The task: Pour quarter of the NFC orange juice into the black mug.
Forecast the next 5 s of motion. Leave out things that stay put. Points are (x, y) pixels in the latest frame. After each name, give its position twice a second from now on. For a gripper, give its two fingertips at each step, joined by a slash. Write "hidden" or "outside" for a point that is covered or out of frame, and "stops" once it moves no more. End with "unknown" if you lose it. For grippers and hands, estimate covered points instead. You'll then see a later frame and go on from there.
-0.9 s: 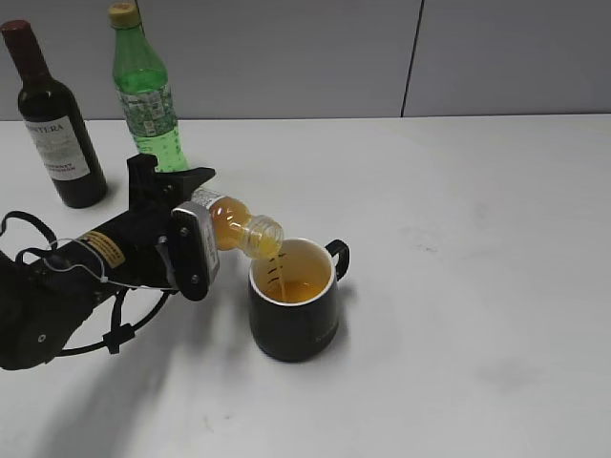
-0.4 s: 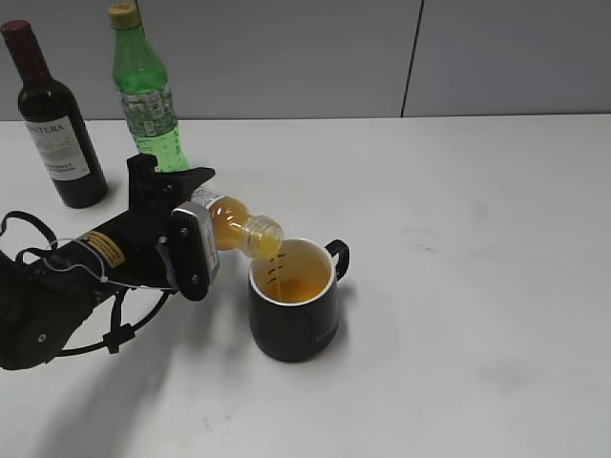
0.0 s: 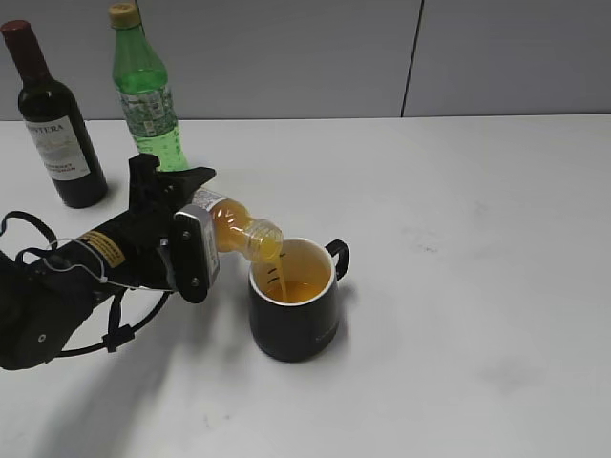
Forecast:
NFC orange juice bottle: (208, 215) (209, 216) (209, 216) (209, 216) (209, 214) (209, 214) (209, 212) (208, 208) (204, 202) (195, 185) (203, 158)
robot's left gripper: (210, 172)/(212, 209) (210, 173)/(212, 209) (210, 172)/(211, 209) (210, 172)/(211, 209) (209, 171)/(211, 207) (209, 170)/(211, 207) (209, 170)/(211, 206) (209, 168)/(211, 205) (206, 164)/(214, 202) (195, 166)/(223, 200) (190, 161)/(226, 178)

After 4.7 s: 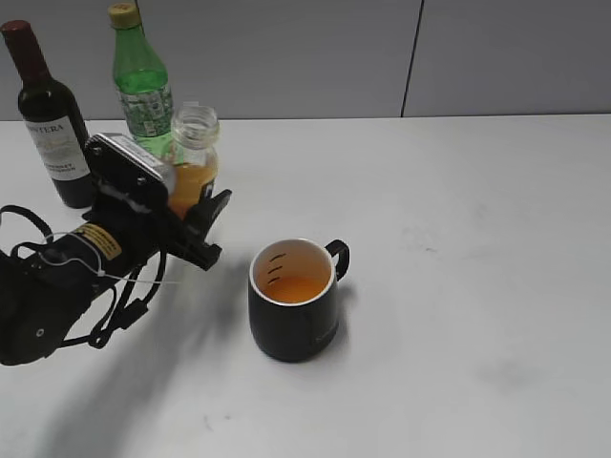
NFC orange juice bottle: (191, 176) (210, 148) (229, 121) (243, 145) (248, 157) stops
robot's left gripper: (190, 167)/(224, 194) (194, 131)/(230, 146) (241, 110)/(273, 125) (252, 157)/(282, 171) (259, 156)/(297, 175) (232, 163)/(275, 182) (173, 175)/(222, 194) (117, 176)/(171, 196) outside/(51, 321) outside outside

